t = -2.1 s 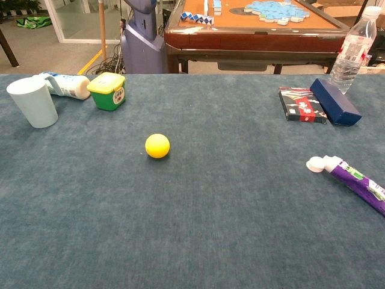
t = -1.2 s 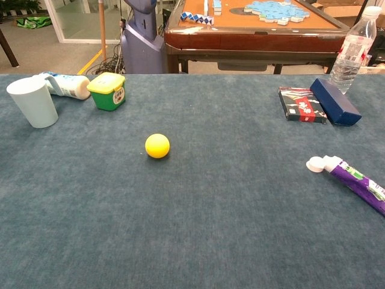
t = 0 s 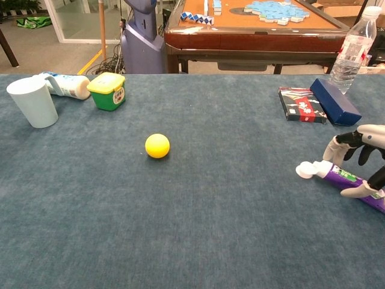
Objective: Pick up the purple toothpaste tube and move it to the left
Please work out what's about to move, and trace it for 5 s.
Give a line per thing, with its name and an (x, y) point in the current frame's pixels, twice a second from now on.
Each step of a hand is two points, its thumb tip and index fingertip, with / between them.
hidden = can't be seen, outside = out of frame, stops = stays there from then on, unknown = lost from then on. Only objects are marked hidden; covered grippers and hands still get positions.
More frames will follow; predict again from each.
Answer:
purple toothpaste tube: (350, 185) (340, 192) (340, 192) (337, 191) (324, 171) (282, 132) (203, 93) (149, 67) (125, 69) (126, 86) (134, 92)
right robot hand: (341, 193)/(324, 160) (336, 201)/(315, 163) (336, 196)/(328, 174) (330, 195)/(326, 178) (315, 173)/(312, 157) (274, 134)/(270, 115) (197, 95)/(194, 73) (142, 67)/(143, 46) (117, 69)/(120, 49) (118, 87)/(119, 67) (127, 94)/(127, 75)
left robot hand: outside outside outside outside outside outside (34, 82)/(28, 100) (52, 80)/(37, 113) (70, 86)/(51, 119) (77, 85)/(57, 117) (68, 78)/(52, 105)

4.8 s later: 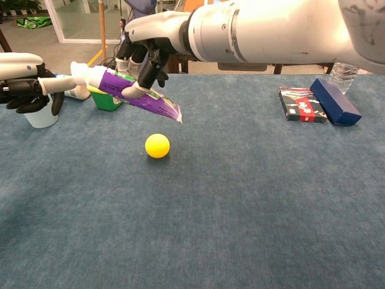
purple toothpaste tube: (129, 92) (141, 94) (148, 108) (131, 127) (88, 129) (55, 123) (42, 120) (37, 117) (37, 117) (44, 118) (69, 130)
right robot hand: (122, 93)/(122, 73) (135, 96)/(136, 77) (142, 111)/(145, 91) (125, 130)/(132, 108) (82, 132)/(93, 111) (46, 125)/(61, 105) (31, 121)/(48, 102) (25, 117)/(41, 100) (24, 117)/(41, 99) (30, 118)/(46, 101) (57, 131)/(68, 114)
left robot hand: (76, 82)/(55, 114) (56, 71)/(47, 92) (19, 32)/(28, 47) (0, 4)/(29, 11) (4, 0)/(57, 3) (11, 0)/(78, 7) (23, 0)/(85, 14) (43, 0)/(92, 23) (57, 7)/(96, 31) (57, 16)/(93, 34) (35, 7)/(75, 30)

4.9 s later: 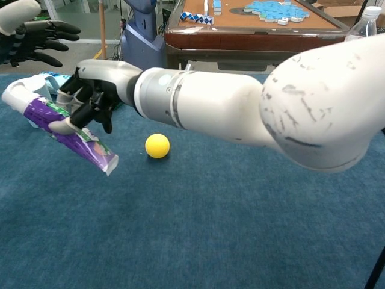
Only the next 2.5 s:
purple toothpaste tube: (61, 125) (99, 151) (127, 176) (119, 196) stops
right robot hand: (49, 126)/(61, 108) (90, 153)/(92, 136) (123, 169)/(115, 148) (142, 123)/(122, 86) (300, 85)/(289, 70) outside
left robot hand: (39, 6)/(81, 30) (17, 9)/(53, 31) (0, 12)/(28, 32) (0, 9)/(13, 23) outside outside

